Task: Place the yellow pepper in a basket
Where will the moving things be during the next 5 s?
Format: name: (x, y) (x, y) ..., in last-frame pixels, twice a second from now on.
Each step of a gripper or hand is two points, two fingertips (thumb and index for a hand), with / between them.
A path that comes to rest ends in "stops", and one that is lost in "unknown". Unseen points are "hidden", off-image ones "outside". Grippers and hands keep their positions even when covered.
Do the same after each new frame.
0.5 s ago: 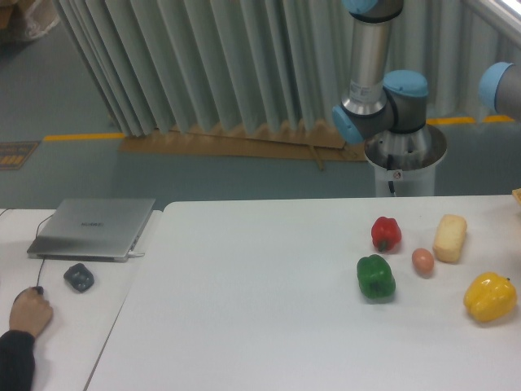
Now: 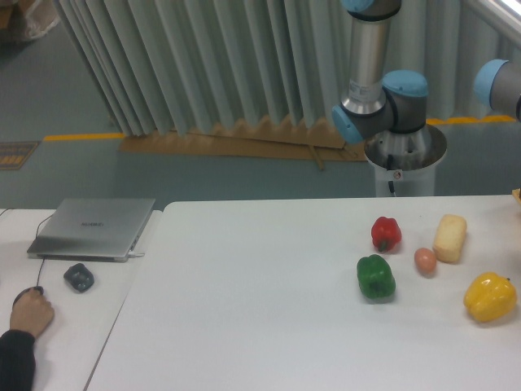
gripper: outside outside outside outside outside outside outside (514, 293)/(473, 267) (512, 292)/(467, 273) outside/(479, 293) outside/(475, 297)

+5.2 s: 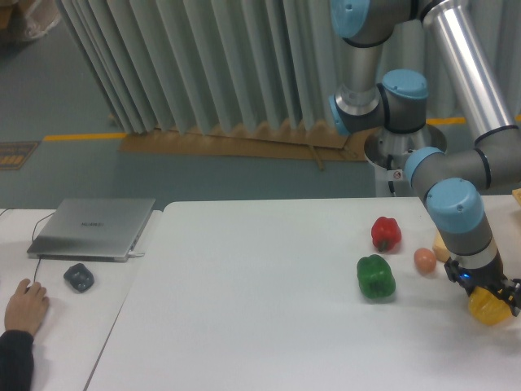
yellow basket: (518, 196) (518, 196) (518, 196) (518, 196) (518, 196) (518, 196) (518, 196) (515, 206) (514, 212) stops
human hand: (11, 301)/(27, 279) (10, 300)/(26, 280) (9, 300)/(24, 280) (8, 300)/(23, 280) (11, 300)/(27, 282) (12, 300)/(28, 283) (5, 300)/(15, 283) outside outside outside outside
gripper: outside/(477, 301) (517, 315)/(487, 303) outside/(499, 272) outside outside outside outside outside outside outside outside

